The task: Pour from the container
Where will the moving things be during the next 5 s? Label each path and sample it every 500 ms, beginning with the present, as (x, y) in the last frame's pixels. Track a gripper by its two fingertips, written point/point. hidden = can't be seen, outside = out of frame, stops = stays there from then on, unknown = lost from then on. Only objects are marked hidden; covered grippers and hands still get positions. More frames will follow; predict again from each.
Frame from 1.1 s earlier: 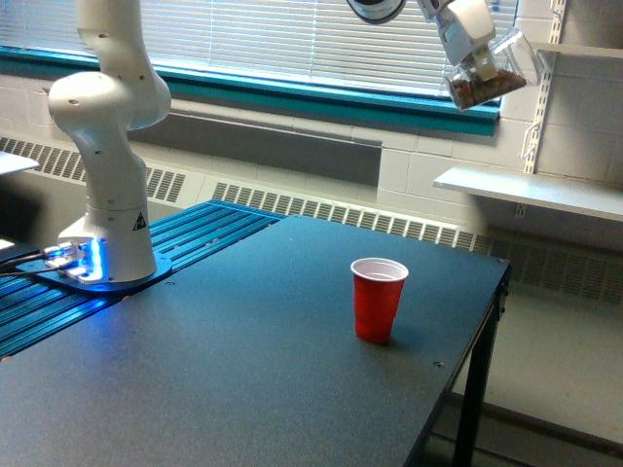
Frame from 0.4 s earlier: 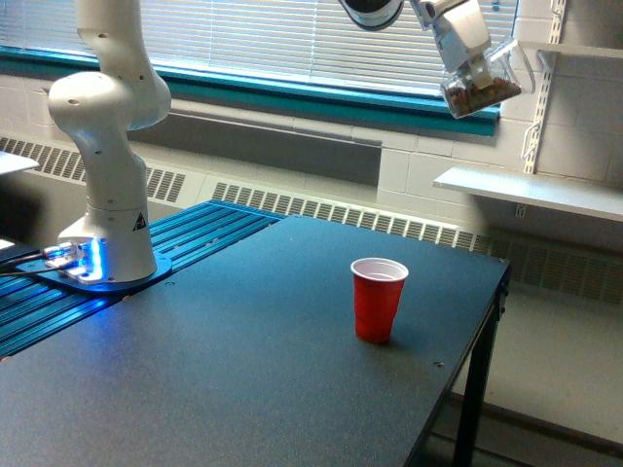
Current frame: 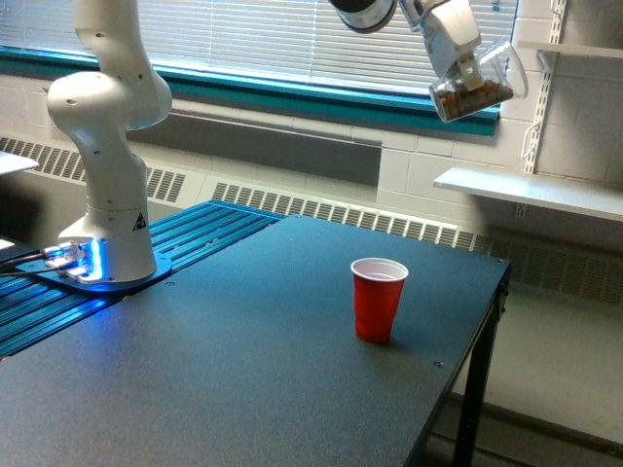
clear plastic container: (478, 83) (450, 95) (410, 119) (366, 150) (347, 173) (338, 191) (334, 202) stops
gripper: (471, 95)/(470, 96) (444, 107)/(443, 108) (405, 130)/(404, 131) (358, 164)/(357, 165) (342, 182)/(341, 183) (331, 201)/(330, 201) (328, 210)/(327, 210) (333, 208)/(331, 209) (332, 208)/(330, 209) (332, 207)/(330, 208) (327, 207)/(325, 208)

